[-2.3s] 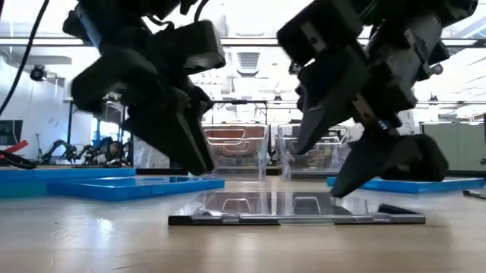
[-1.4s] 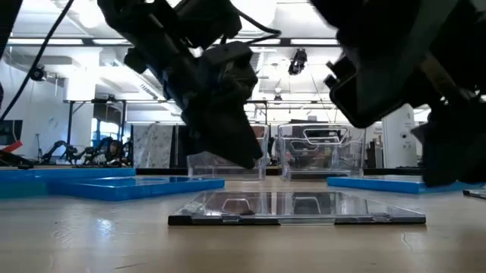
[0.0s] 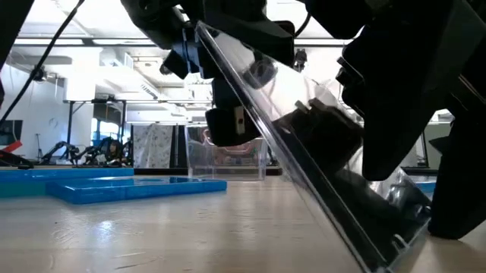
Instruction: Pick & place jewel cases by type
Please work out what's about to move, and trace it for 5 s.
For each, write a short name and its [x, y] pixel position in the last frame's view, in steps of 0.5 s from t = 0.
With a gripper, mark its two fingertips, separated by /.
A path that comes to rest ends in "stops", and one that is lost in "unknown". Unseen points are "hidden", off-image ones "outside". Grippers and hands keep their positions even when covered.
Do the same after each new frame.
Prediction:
clear jewel case with black tray: [323, 155] [298, 168] [302, 142] [318, 120] [322, 134] [319, 158] [320, 174] stops
clear jewel case with black tray: hidden [480, 194] [480, 194] [480, 194] [480, 194] [480, 194] [480, 194] [480, 194] [480, 194] [480, 194] [436, 205]
robot's left gripper: [283, 76]/[283, 43] [276, 123]/[280, 96] [283, 134]/[283, 134] [297, 72]/[297, 72] [309, 121]/[309, 121] [287, 133]/[295, 127] [272, 66]/[277, 59] [229, 75]/[234, 63] [174, 107]/[177, 95] [172, 101]/[174, 88] [209, 115]/[212, 99]
robot's right gripper: [362, 206]/[417, 248] [337, 195]/[387, 235] [370, 146]/[403, 176] [455, 63]/[484, 86] [447, 75]/[476, 96] [459, 82]/outside outside outside outside outside [470, 139]/outside

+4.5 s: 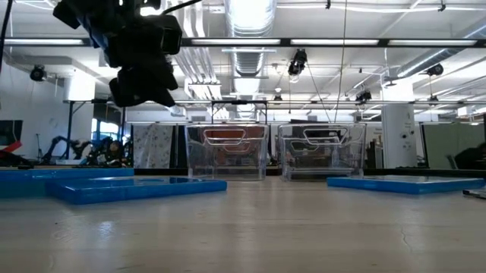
clear jewel case with black tray: [480, 194] [436, 205] [436, 205] [436, 205] [405, 187] [382, 170] [386, 157] [364, 112] [332, 81] [323, 126] [321, 163]
robot's left gripper: [172, 101]/[174, 88] [209, 115]/[212, 99] [240, 132]/[242, 114] [297, 169]/[299, 143] [296, 259]/[302, 242] outside/[280, 259] [269, 266]/[272, 257] [213, 172]/[213, 166] [197, 110]/[202, 100] stops
robot's right gripper: outside [470, 139]/outside outside outside outside [378, 119]/[398, 153] [415, 119]/[431, 144] [409, 78]/[409, 78] [349, 79]/[349, 79] [324, 118]/[326, 119] [365, 118]/[377, 122]

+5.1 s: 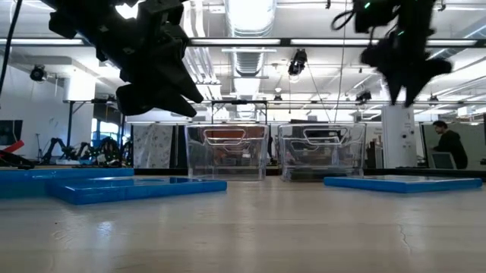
blue plastic disc case: [402, 184] [402, 184] [402, 184] [381, 185] [360, 186] [343, 187] [363, 192] [382, 197] [371, 190] [347, 151] [342, 139]
robot's left gripper: [195, 111]/[200, 100] [241, 128]/[246, 117] [248, 152]/[252, 147] [194, 161]/[195, 158] [244, 138]/[249, 132] [246, 139]/[251, 136] [261, 127]/[267, 122] [302, 173]/[309, 167] [285, 209]/[287, 200] [249, 234]/[247, 227] [258, 183]/[260, 179]
robot's right gripper: [391, 108]/[403, 109] [429, 122]/[446, 125] [420, 147]/[434, 147] [370, 190]/[381, 193] [368, 120]/[381, 127] [324, 149]/[335, 156] [390, 173]/[396, 181] [458, 119]/outside [406, 197]/[459, 225] [327, 104]/[354, 134] [344, 133]/[363, 152]

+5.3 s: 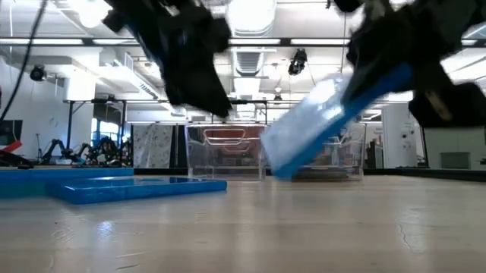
blue plastic disc case: [331, 121] [264, 74] [249, 116] [233, 158] [227, 175] stops
blue plastic disc case: [59, 175] [59, 175] [59, 175] [59, 175] [95, 176] [155, 177] [191, 177] [194, 177] [195, 166] [201, 175] [206, 179]
blue plastic disc case: [136, 189] [136, 189] [136, 189] [136, 189] [140, 189] [146, 190] [150, 190] [148, 192] [118, 194] [111, 194] [110, 194]
robot's left gripper: [227, 117]/[229, 109] [171, 84]/[174, 77] [135, 124]/[138, 118] [143, 133]/[143, 128] [109, 170]/[111, 166] [208, 168]/[214, 157] [195, 127]/[198, 125] [154, 176]/[156, 176] [147, 178]/[147, 176] [152, 141]/[153, 138] [168, 164]/[170, 159]
robot's right gripper: [346, 107]/[347, 109] [269, 72]/[269, 72] [224, 103]/[233, 116] [289, 72]/[306, 96] [268, 98]/[291, 124] [266, 83]/[290, 111] [267, 137]/[299, 167] [227, 178]/[254, 207] [241, 149]/[259, 166] [281, 110]/[282, 110] [266, 167]/[293, 189]

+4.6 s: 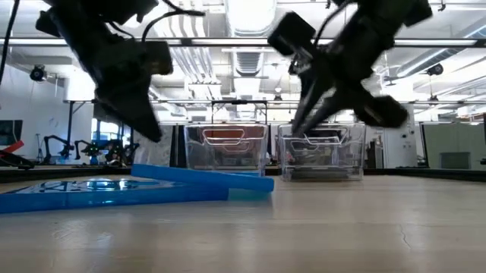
blue plastic disc case: [202, 178] [207, 179] [208, 177] [212, 146] [250, 76] [223, 113] [227, 169] stops
blue plastic disc case: [111, 194] [109, 195] [107, 195] [106, 195] [109, 194] [109, 194] [109, 194] [109, 194] [125, 194] [158, 192] [179, 191]
robot's left gripper: [157, 139]/[159, 135] [166, 176]/[167, 172] [160, 185]/[160, 181] [163, 174]/[164, 171] [148, 112]/[150, 107] [133, 136]/[135, 133] [117, 145]/[118, 142] [101, 171]/[100, 167] [105, 183]/[104, 180] [111, 180]/[110, 170] [126, 187]/[127, 179]
robot's right gripper: [294, 130]/[297, 132] [251, 170]/[281, 199] [253, 152]/[274, 172] [244, 132]/[249, 138] [270, 63]/[272, 68] [234, 105]/[238, 109] [245, 96]/[247, 98] [247, 83]/[253, 90] [153, 144]/[164, 159] [217, 157]/[238, 168] [230, 173]/[259, 190]

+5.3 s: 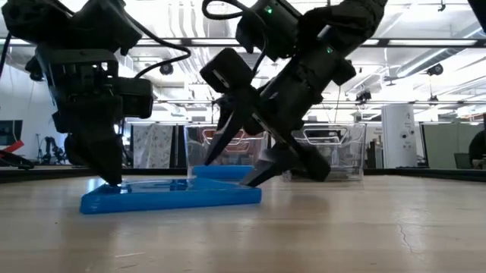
blue plastic disc case: [170, 194] [159, 192] [149, 190] [138, 188] [130, 188] [156, 185] [156, 187] [150, 181] [159, 151] [185, 145] [213, 108]
robot's left gripper: [105, 208]/[105, 201] [160, 171]/[162, 162] [134, 141]/[136, 139] [94, 193]/[97, 191] [85, 197]/[84, 196] [90, 200]/[88, 199] [117, 190]/[120, 185] [104, 215]/[107, 213] [115, 211]/[118, 206] [128, 199]/[131, 193] [124, 148]/[124, 141]
robot's right gripper: [209, 168]/[238, 194] [179, 102]/[200, 137] [197, 123]/[221, 152] [191, 166]/[218, 191] [171, 152]/[193, 179] [161, 98]/[178, 127] [221, 142]/[245, 161] [185, 153]/[211, 179] [170, 126]/[194, 150] [175, 125]/[190, 142] [222, 67]/[223, 67]

